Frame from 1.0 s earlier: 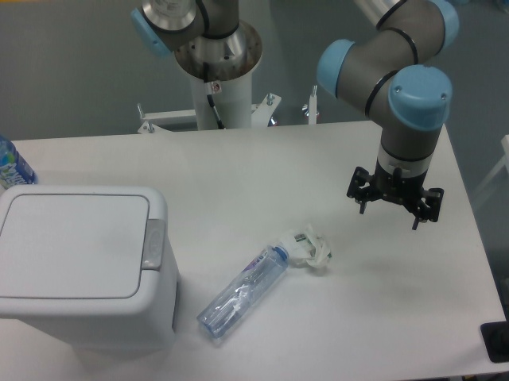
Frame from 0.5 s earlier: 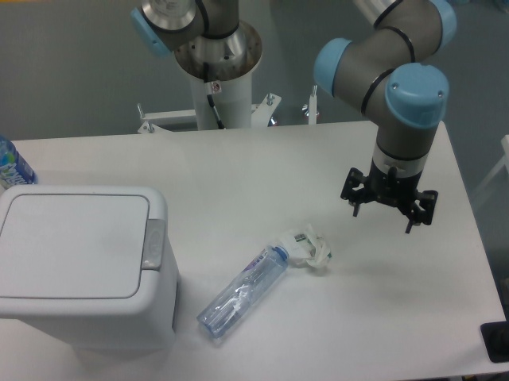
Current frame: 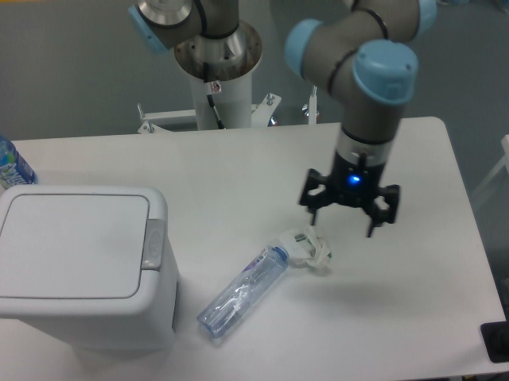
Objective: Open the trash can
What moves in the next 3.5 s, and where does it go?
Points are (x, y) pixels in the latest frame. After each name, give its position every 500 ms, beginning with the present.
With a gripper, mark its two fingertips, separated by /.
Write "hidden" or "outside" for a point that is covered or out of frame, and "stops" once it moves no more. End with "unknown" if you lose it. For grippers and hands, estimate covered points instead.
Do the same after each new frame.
white trash can lid: (72, 246) (72, 246) (72, 246) (72, 246) (72, 244) (8, 228) stops
gripper: (367, 232)/(315, 222) (285, 238)/(227, 228) (228, 250)/(167, 238) (218, 260)/(157, 247) (218, 264)/(158, 251) (218, 262)/(157, 250) (304, 256)/(244, 251) (393, 238)/(337, 233)

